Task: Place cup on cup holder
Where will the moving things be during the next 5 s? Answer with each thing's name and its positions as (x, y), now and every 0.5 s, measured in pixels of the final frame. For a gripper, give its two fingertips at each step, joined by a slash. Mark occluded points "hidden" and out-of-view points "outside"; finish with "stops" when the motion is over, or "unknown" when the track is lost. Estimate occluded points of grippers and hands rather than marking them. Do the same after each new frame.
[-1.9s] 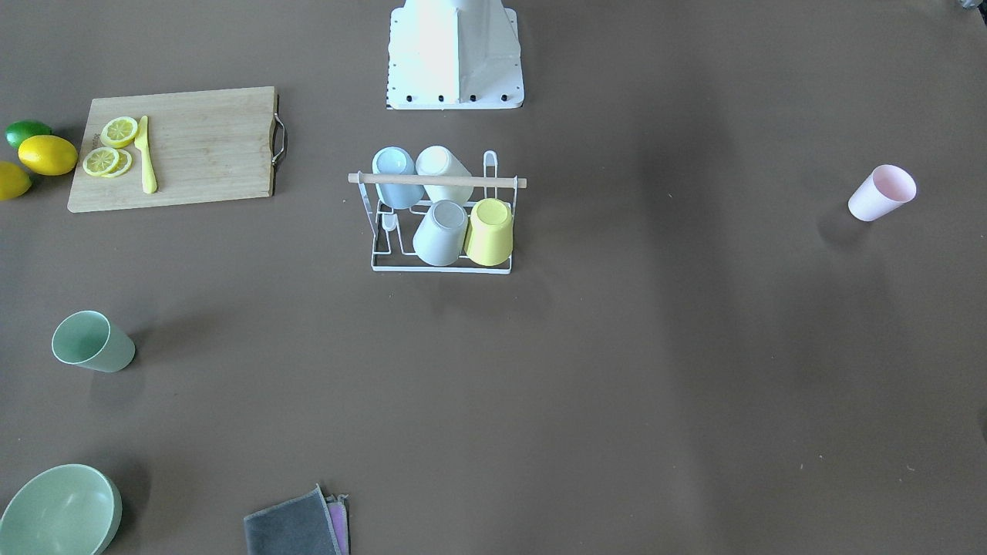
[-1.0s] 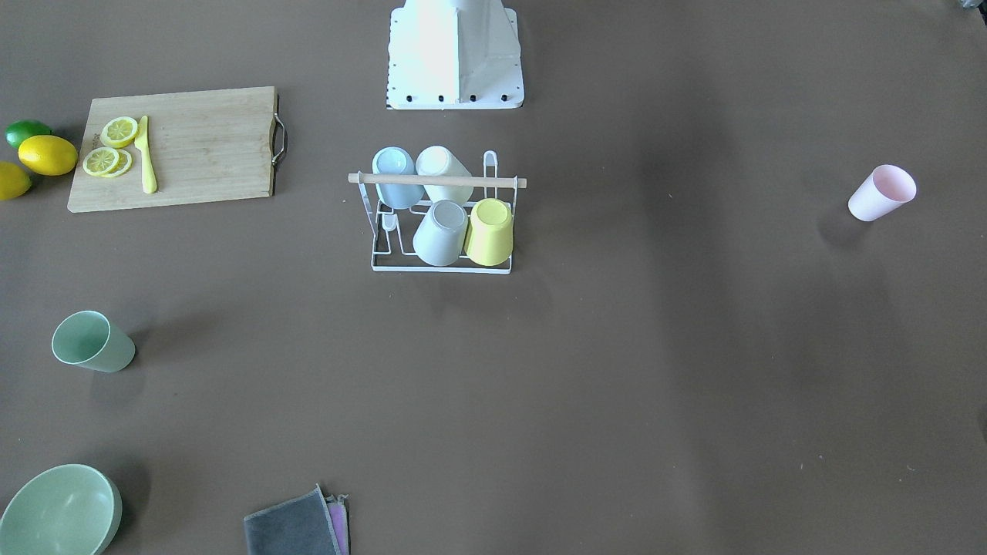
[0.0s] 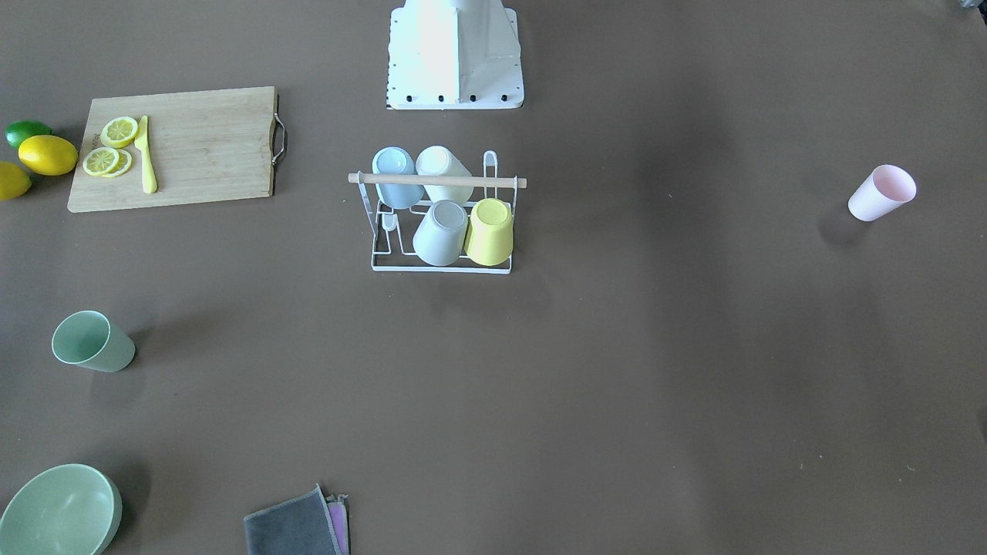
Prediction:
robot's left gripper: outside outside outside outside outside/(951, 183) outside/(928, 182) outside/(933, 186) (963, 224)/(928, 183) (912, 225)/(887, 182) (881, 216)/(856, 175) (879, 211)/(853, 171)
robot's right gripper: outside outside outside (50, 293)/outside (103, 310)/(29, 341) (129, 332)/(58, 368) (131, 324)/(64, 361) (128, 316)/(66, 359) (137, 314)/(76, 356) (130, 313)/(76, 361) (136, 310)/(89, 360)

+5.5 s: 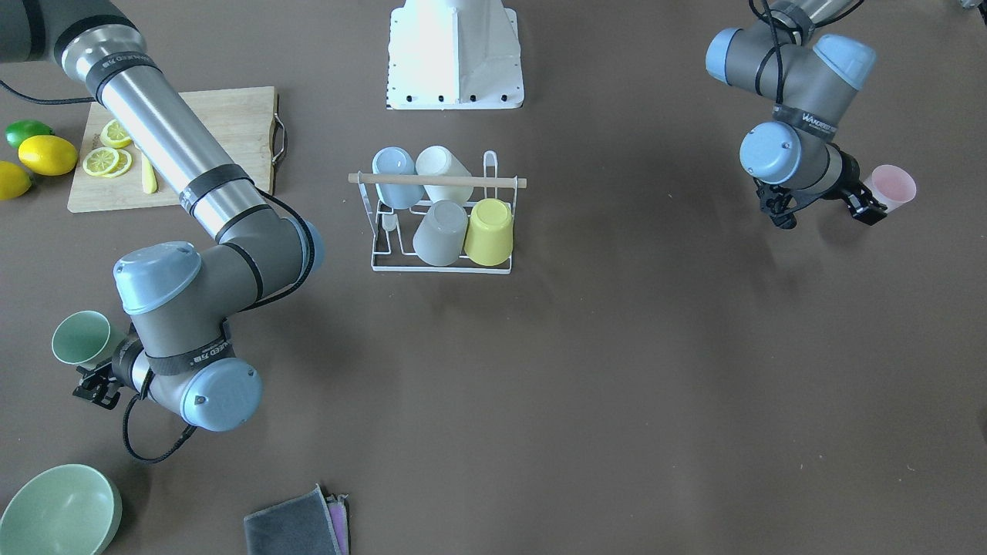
green cup: (93, 342) (93, 342) (93, 342) (93, 342) (93, 342) (92, 342) (81, 343) (72, 344) hidden hidden (199, 402)
pink cup: (882, 193) (882, 193) (883, 192) (883, 192) (884, 191) (885, 190) (888, 188) (891, 186) (895, 181) (914, 185) (944, 196)
robot's left gripper: (883, 208)/(856, 169) (896, 202)/(868, 163) (898, 200)/(870, 161) (899, 202)/(871, 162) (903, 202)/(875, 163) (901, 208)/(875, 169) (901, 212)/(875, 173) (909, 208)/(883, 170) (915, 202)/(891, 168) (930, 193)/(909, 164) (985, 215)/(955, 184)
robot's right gripper: (129, 318)/(87, 371) (121, 317)/(85, 371) (111, 315)/(77, 370) (112, 313)/(78, 368) (110, 313)/(78, 368) (107, 312)/(77, 366) (97, 319)/(74, 361) (79, 324)/(56, 367) (92, 334)/(67, 380) (161, 363)/(129, 407) (213, 378)/(178, 418)

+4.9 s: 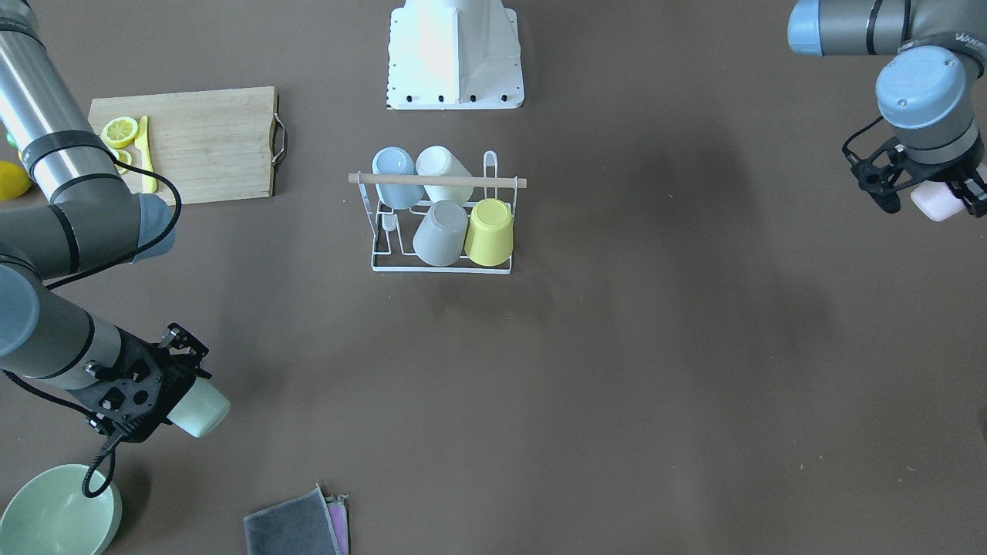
green cup: (194, 404) (224, 394) (256, 367) (291, 330) (328, 291) (365, 251) (387, 228) (395, 217) (401, 202) (395, 194) (387, 193)
pink cup: (941, 194) (960, 202) (949, 212) (916, 220) (872, 216) (827, 213) (792, 204) (736, 167) (643, 103) (581, 71) (543, 84)
robot's left gripper: (978, 209)/(950, 178) outside/(971, 196) outside/(950, 201) (947, 256)/(906, 224) (904, 264)/(864, 231) (850, 259)/(809, 227) (787, 237)/(747, 206) (699, 192)/(664, 160) (633, 141)/(603, 109) (566, 96)/(541, 65) (530, 117)/(509, 85)
robot's right gripper: (207, 377)/(173, 418) (245, 373)/(210, 417) (282, 347)/(247, 398) (327, 305)/(297, 359) (388, 257)/(367, 309) (401, 229)/(386, 278) (410, 210)/(399, 255) (415, 199)/(406, 241) (420, 190)/(413, 230) (411, 182)/(403, 222) (402, 183)/(395, 222)

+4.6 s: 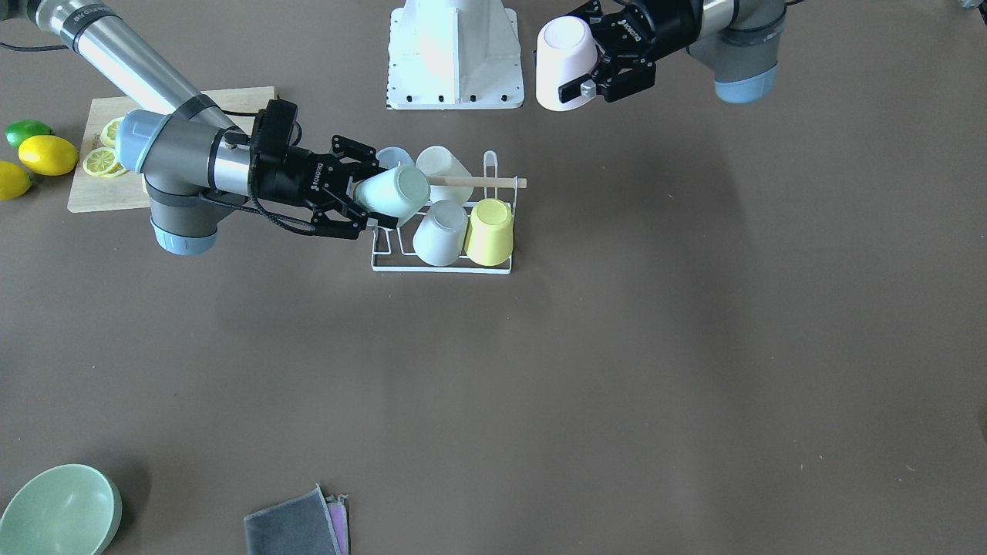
green cup: (392, 193) (384, 194) (378, 196) (380, 213) (382, 230) stops
pink cup: (566, 63) (534, 93) (504, 121) (497, 126) (491, 131) (490, 145) (490, 160) (490, 173) stops
robot's left gripper: (554, 97)/(531, 65) (522, 126)/(501, 94) (492, 151)/(472, 119) (479, 154)/(461, 123) (481, 159)/(463, 128) (480, 162)/(462, 131) (483, 165)/(461, 126) (483, 165)/(459, 123) (509, 176)/(480, 135) (590, 240)/(550, 202) (685, 289)/(634, 262)
robot's right gripper: (408, 182)/(401, 222) (400, 183)/(392, 223) (393, 184)/(384, 225) (383, 176)/(370, 230) (337, 190)/(323, 246) (218, 229)/(194, 289) (136, 256)/(96, 313) (58, 276)/(4, 318) outside outside outside

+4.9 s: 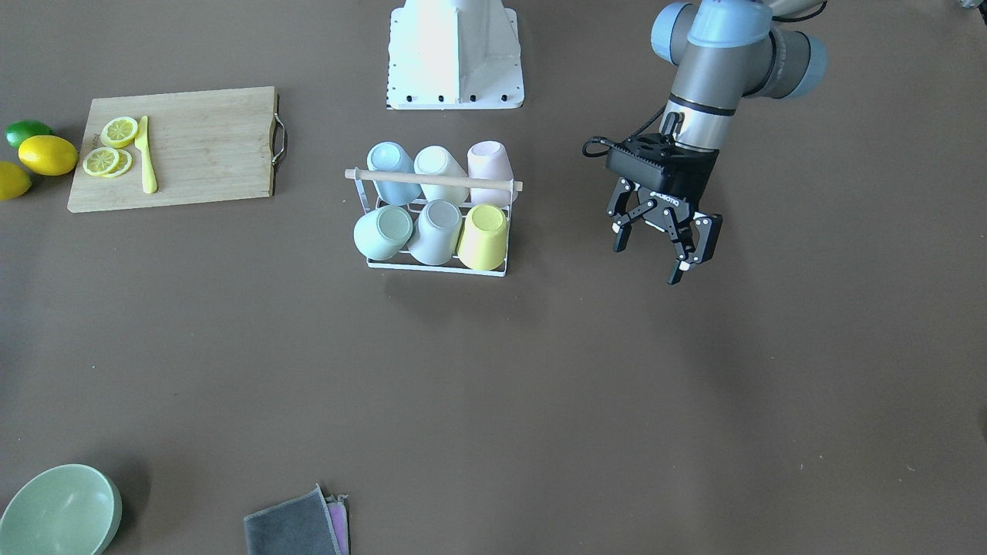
robot's left gripper: (668, 283)/(618, 253) (751, 301)/(695, 280) (828, 300)/(760, 285) (933, 258)/(865, 251) outside/(971, 203) outside/(976, 174) outside/(969, 155) outside outside stops

